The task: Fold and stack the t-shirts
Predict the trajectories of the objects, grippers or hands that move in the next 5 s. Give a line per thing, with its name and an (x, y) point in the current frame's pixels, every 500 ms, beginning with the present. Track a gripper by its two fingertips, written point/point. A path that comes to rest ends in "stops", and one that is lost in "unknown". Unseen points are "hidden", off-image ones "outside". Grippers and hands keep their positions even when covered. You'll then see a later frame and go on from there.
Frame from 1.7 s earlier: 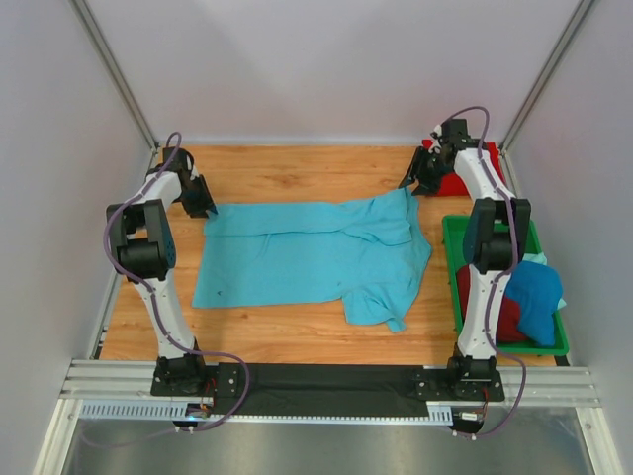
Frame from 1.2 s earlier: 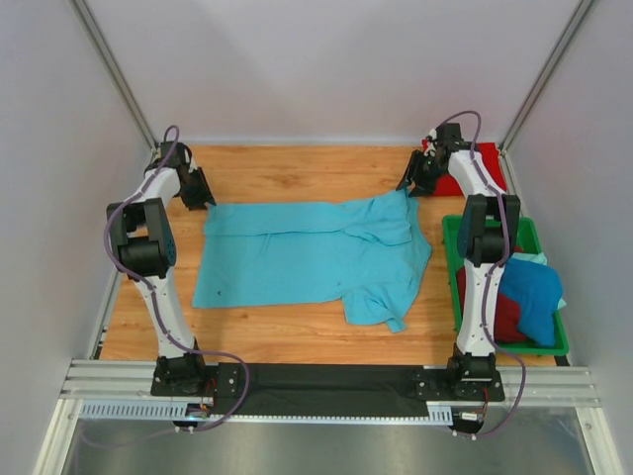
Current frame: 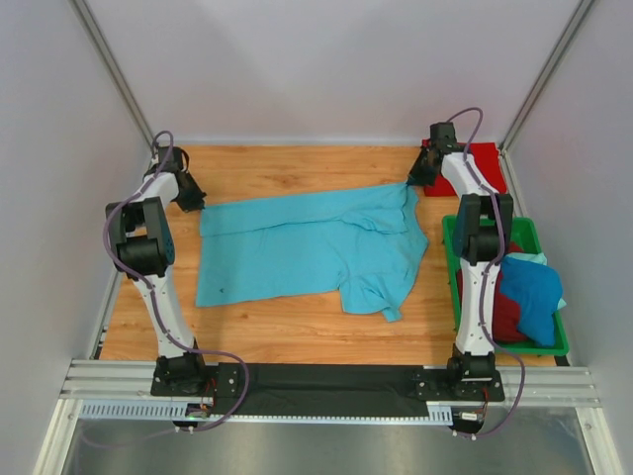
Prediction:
robot's left gripper: (203, 207)/(203, 207) (188, 211)/(197, 206) (201, 236)/(208, 232) (198, 243)/(206, 237) (201, 234)/(207, 230) stops
robot's right gripper: (409, 183)/(410, 184) (406, 182)/(419, 189) (402, 208)/(410, 213) (403, 224)/(410, 228) (400, 224)/(409, 228) (401, 228)/(408, 232) (403, 229)/(407, 231) (402, 226)/(407, 229) (404, 225)/(404, 225) (405, 222)/(405, 222) (405, 218)/(405, 218)

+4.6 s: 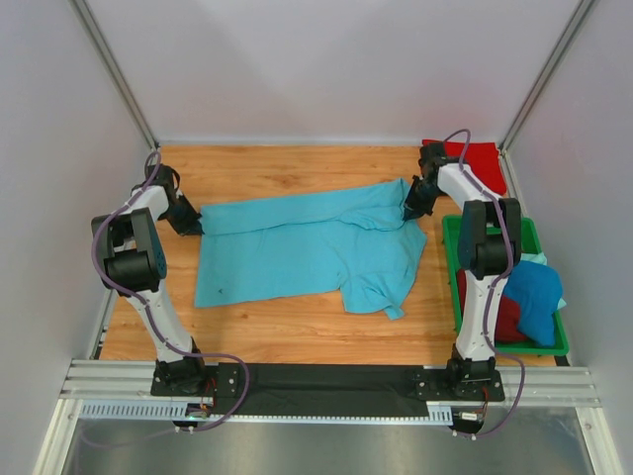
turquoise t-shirt: (318, 246) (318, 246) (316, 243) (315, 243) (315, 243) (315, 240) (314, 234) (314, 231) (314, 237) stops
robot's left gripper: (203, 233)/(203, 233) (203, 231)/(203, 231) (199, 215)/(201, 214) (200, 220)/(203, 217) (202, 224)/(202, 224) (200, 195)/(200, 195) (207, 180)/(207, 180) (204, 176)/(204, 176) (204, 198)/(204, 198) (205, 216)/(205, 216) (204, 221)/(204, 221)
robot's right gripper: (405, 220)/(405, 220) (405, 215)/(405, 215) (405, 177)/(405, 177) (404, 181)/(404, 181) (404, 185)/(404, 185) (407, 156)/(407, 156) (412, 144)/(412, 144) (411, 140)/(411, 140) (414, 164)/(414, 164) (416, 189)/(416, 189) (417, 198)/(417, 198)

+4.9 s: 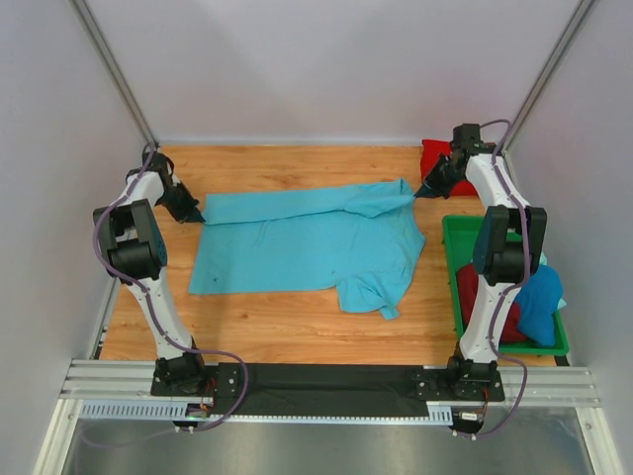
robot's left gripper: (204, 221)/(204, 221) (196, 231)/(202, 226) (219, 205)/(219, 205) (224, 213)/(224, 213) (223, 214)/(223, 214) (218, 211)/(218, 211) (199, 216)/(210, 207) (220, 265)/(223, 263) (229, 277)/(232, 275) stops
robot's right gripper: (417, 196)/(417, 196) (413, 200)/(421, 205) (396, 180)/(404, 184) (394, 181)/(403, 185) (398, 184)/(400, 185) (404, 172)/(404, 172) (399, 152)/(416, 161) (373, 201)/(376, 201) (358, 212)/(363, 213) (360, 207)/(368, 209) (353, 181)/(368, 184)

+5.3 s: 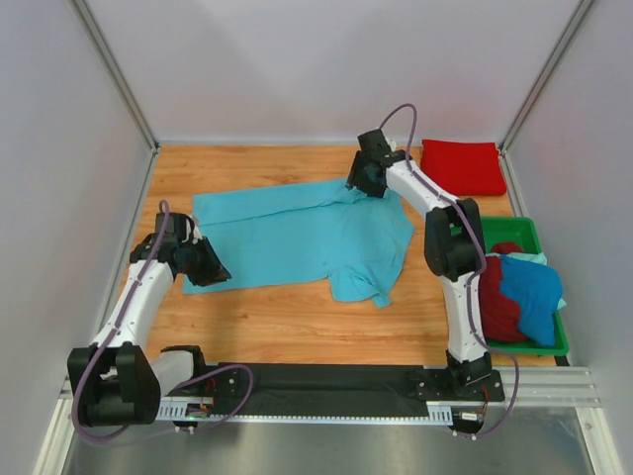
robot's left gripper: (227, 278)/(230, 276) (228, 278)/(231, 276) (229, 278)/(231, 276) (228, 278)/(231, 276) (228, 278)/(231, 276) (229, 276)/(232, 275) (230, 275)/(233, 273) (230, 275)/(233, 274) (230, 276)/(233, 274) (264, 260)/(270, 257) (338, 212)/(342, 209)
robot's right gripper: (352, 189)/(369, 195) (350, 189)/(357, 194) (349, 197)/(357, 202) (349, 196)/(356, 201) (350, 195)/(355, 198) (352, 203)/(352, 203) (351, 218)/(351, 218) (347, 216)/(347, 216) (349, 210)/(355, 221) (389, 186)/(399, 194) (384, 193)/(395, 200)

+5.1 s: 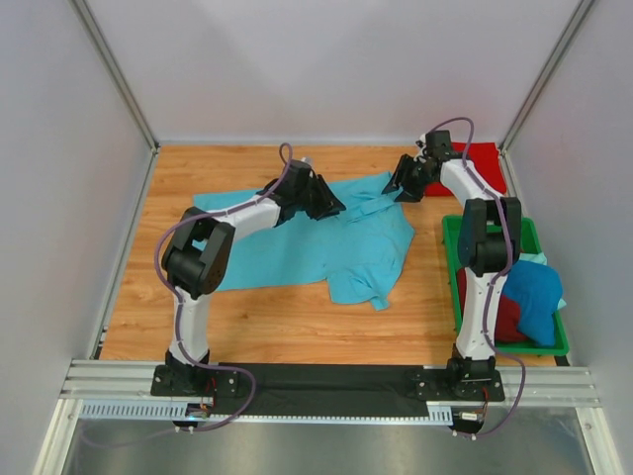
robot's left gripper: (340, 211)/(345, 208) (346, 222)/(353, 217) (343, 223)/(352, 216) (345, 222)/(351, 218) (347, 220)/(347, 220) (347, 217)/(347, 217) (343, 218)/(343, 218) (332, 219)/(332, 219) (331, 219)/(331, 219) (308, 216)/(320, 212) (245, 206)/(251, 203)
robot's right gripper: (384, 193)/(395, 200) (384, 194)/(396, 201) (383, 195)/(395, 202) (382, 199)/(393, 206) (382, 196)/(392, 203) (386, 199)/(393, 203) (392, 210)/(392, 210) (392, 223)/(392, 223) (391, 227)/(391, 227) (392, 188)/(401, 195) (373, 174)/(380, 177)

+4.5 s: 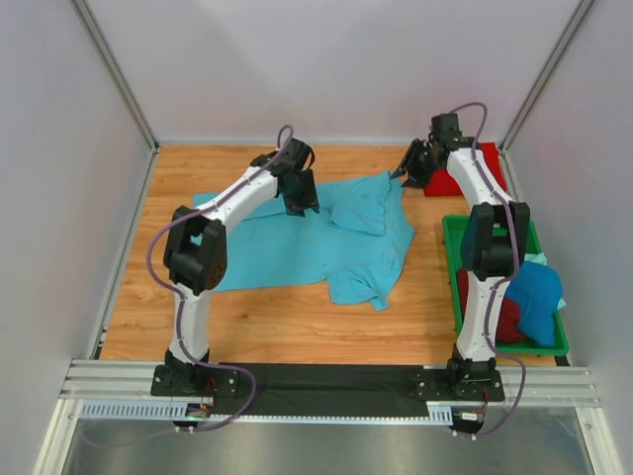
robot's left gripper: (305, 214)/(317, 211) (242, 207)/(248, 204) (224, 204)/(231, 199) (205, 227)/(217, 219) (174, 288)/(182, 277) (169, 288)/(177, 276) (168, 287)/(176, 275) stops
robot's right gripper: (392, 180)/(401, 187) (373, 175)/(379, 178) (371, 172)/(379, 176) (378, 171)/(397, 180) (369, 267)/(388, 273) (359, 292)/(378, 296) (335, 296)/(340, 295) (351, 286)/(358, 287) (350, 288)/(365, 294) (354, 293)/(366, 299) (363, 297)/(364, 298)

